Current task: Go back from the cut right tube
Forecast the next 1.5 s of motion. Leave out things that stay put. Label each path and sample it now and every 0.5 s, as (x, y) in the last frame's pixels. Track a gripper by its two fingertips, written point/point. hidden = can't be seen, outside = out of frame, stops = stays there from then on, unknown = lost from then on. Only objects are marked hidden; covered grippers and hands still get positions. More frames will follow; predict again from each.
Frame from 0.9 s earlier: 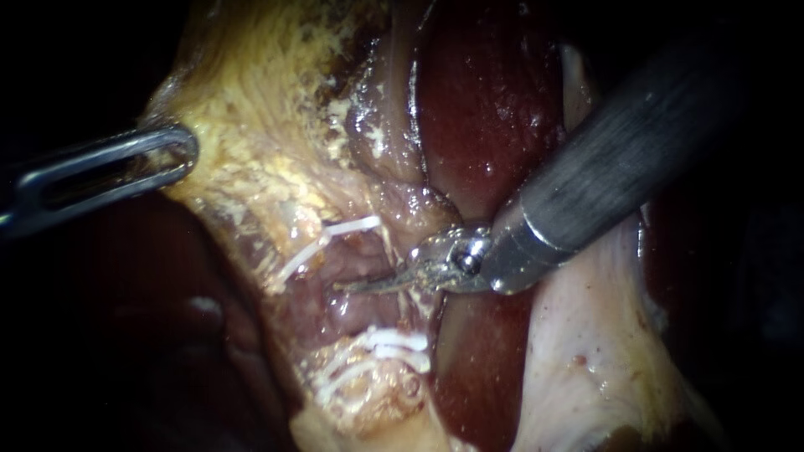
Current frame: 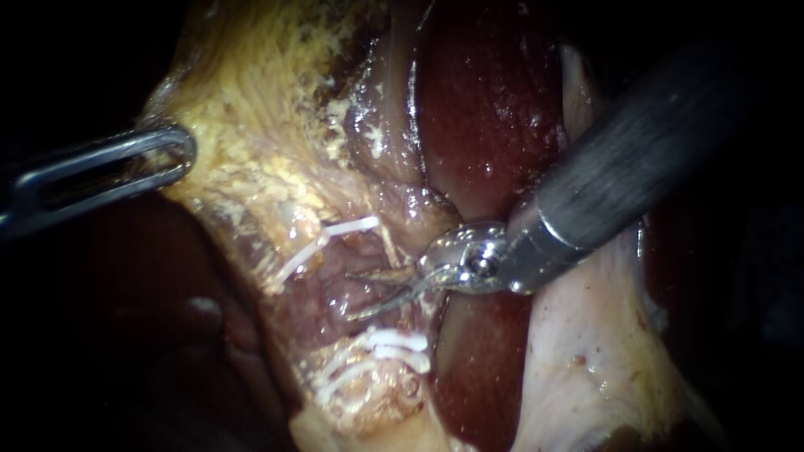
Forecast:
yellowish gallbladder: (284, 123) (283, 123) (290, 118) (327, 108)
left gripper (forceps): (196, 147)/(188, 154) (194, 144)/(187, 152) (206, 136)/(199, 145) (263, 124)/(255, 133)
right gripper (scissors): (345, 275)/(347, 318) (393, 275)/(407, 334) (466, 226)/(484, 297) (477, 220)/(495, 294)

